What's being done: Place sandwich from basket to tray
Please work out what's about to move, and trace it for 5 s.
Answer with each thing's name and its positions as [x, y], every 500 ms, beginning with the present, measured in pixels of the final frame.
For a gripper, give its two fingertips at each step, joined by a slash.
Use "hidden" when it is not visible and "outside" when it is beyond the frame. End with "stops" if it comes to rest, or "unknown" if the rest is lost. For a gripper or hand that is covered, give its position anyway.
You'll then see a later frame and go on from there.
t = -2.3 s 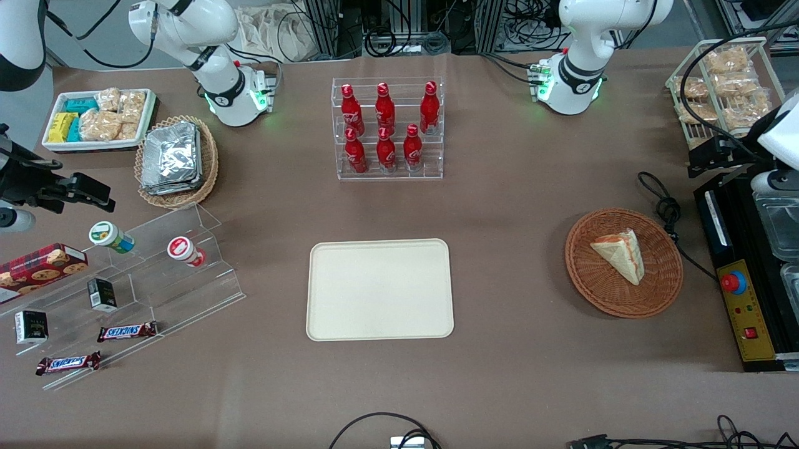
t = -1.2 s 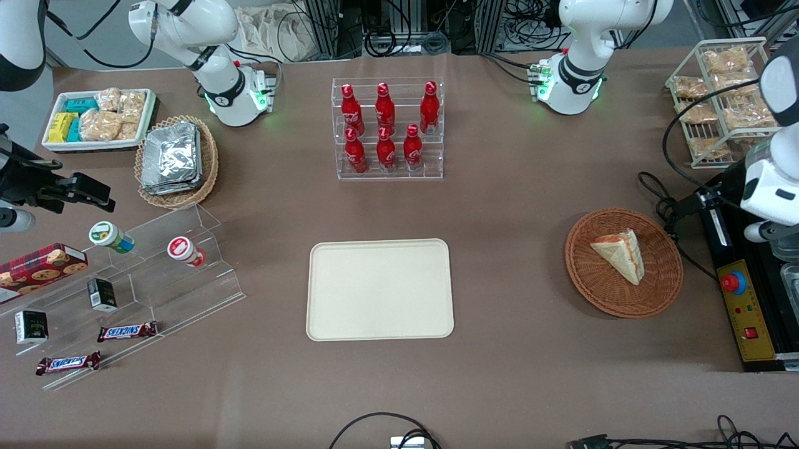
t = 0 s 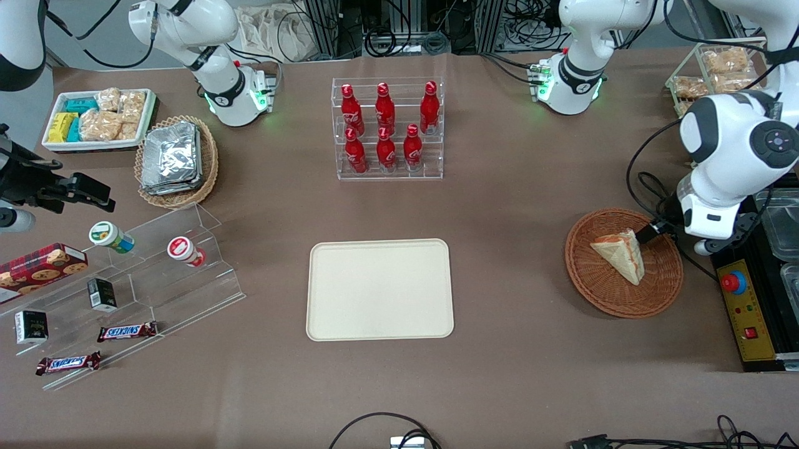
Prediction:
triangular sandwich: [621, 254] [621, 254] [621, 254] [621, 254] [621, 254] [624, 256] [634, 257] [619, 264] [588, 269] [547, 276] [490, 286]
gripper: [640, 240]/[669, 220] [627, 251]/[654, 231] [611, 258]/[635, 238] [599, 257]/[622, 238] [603, 255]/[621, 242] [612, 250]/[620, 245] [626, 243]/[637, 240] [618, 245]/[631, 245] [584, 247]/[598, 249] [542, 250]/[556, 252] [480, 259]/[494, 260]

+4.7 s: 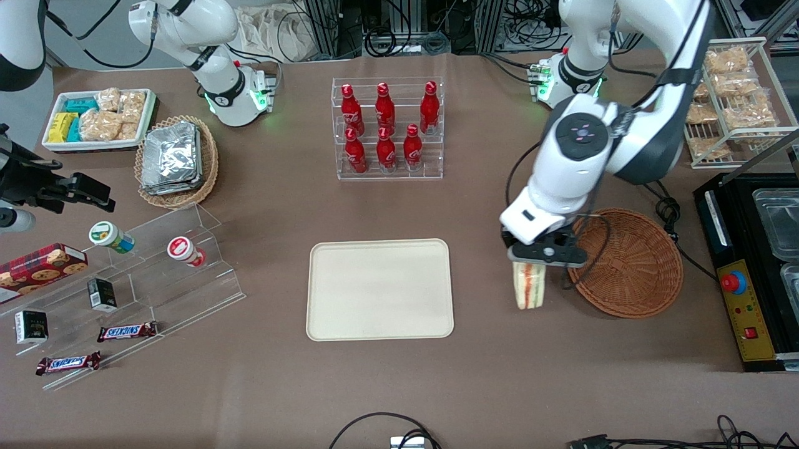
triangular sandwich: [529, 281] [465, 289] [438, 289] [425, 288] stops
gripper: [520, 255]/[534, 256] [456, 265]/[470, 265] [426, 267]/[440, 268] [419, 270]/[431, 271] [416, 270]/[434, 272] [406, 275]/[440, 277] [419, 296]/[457, 292] [465, 292]/[505, 281] [537, 283]/[582, 270] [606, 262]/[655, 252] [643, 244]/[694, 238]

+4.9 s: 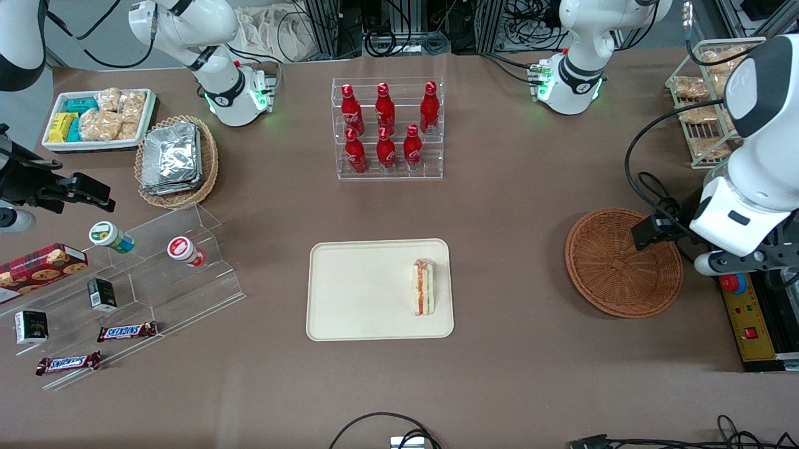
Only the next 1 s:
gripper: [640, 246]/[691, 239] [670, 218]/[724, 216] [688, 175]/[744, 174]

